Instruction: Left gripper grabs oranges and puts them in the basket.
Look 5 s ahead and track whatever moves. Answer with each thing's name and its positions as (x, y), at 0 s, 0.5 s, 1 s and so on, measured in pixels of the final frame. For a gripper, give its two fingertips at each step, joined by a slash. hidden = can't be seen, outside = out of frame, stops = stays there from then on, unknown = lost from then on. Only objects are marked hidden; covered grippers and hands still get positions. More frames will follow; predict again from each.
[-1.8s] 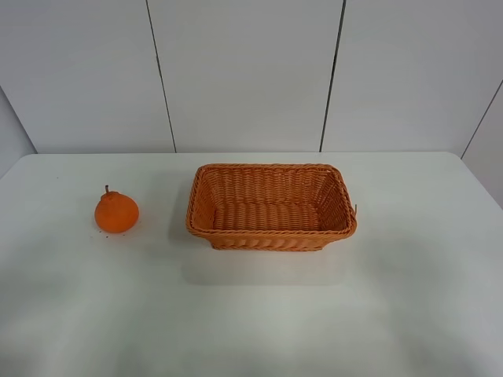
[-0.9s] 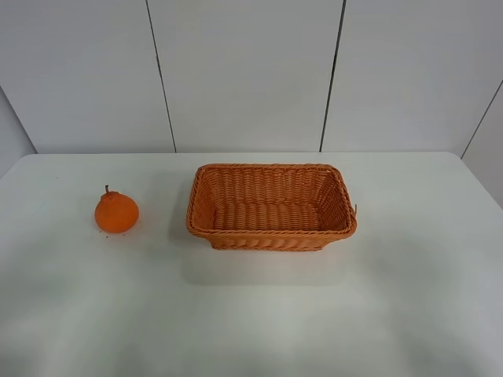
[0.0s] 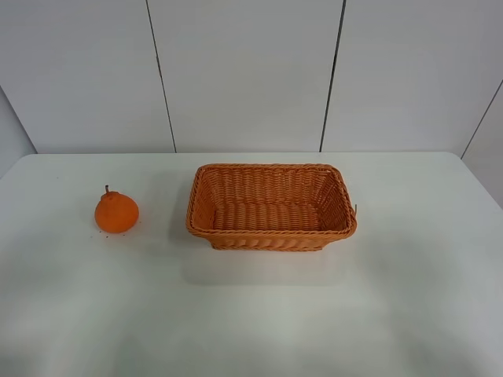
orange with stem: (116, 212) (116, 212) (116, 212) (116, 212) (116, 212) (112, 200) (107, 188) (102, 176) (169, 157) (249, 169) (273, 185)
left gripper: outside (49, 249)/(35, 223) (97, 203)/(98, 180) (116, 207)/(120, 187) (130, 218)/(136, 201) (120, 205)/(130, 189) (110, 191)/(124, 178) (99, 177)/(118, 166) (163, 159)/(183, 151) (244, 169)/(269, 165) (270, 184)/(297, 181)

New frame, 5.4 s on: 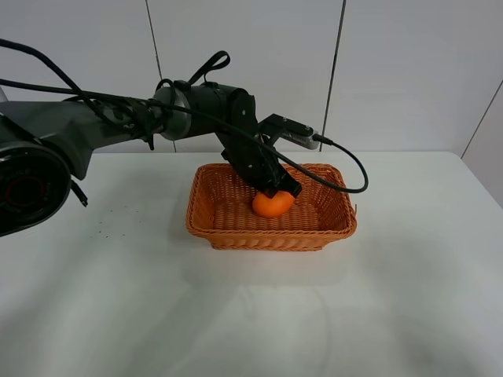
left gripper: (270, 197)/(297, 195) (269, 204)/(294, 202) (266, 210)/(290, 208) (274, 197)/(292, 189) (269, 176)/(284, 164) (242, 145)/(259, 132) (123, 82)/(133, 60) (46, 74)/(51, 46) outside outside outside

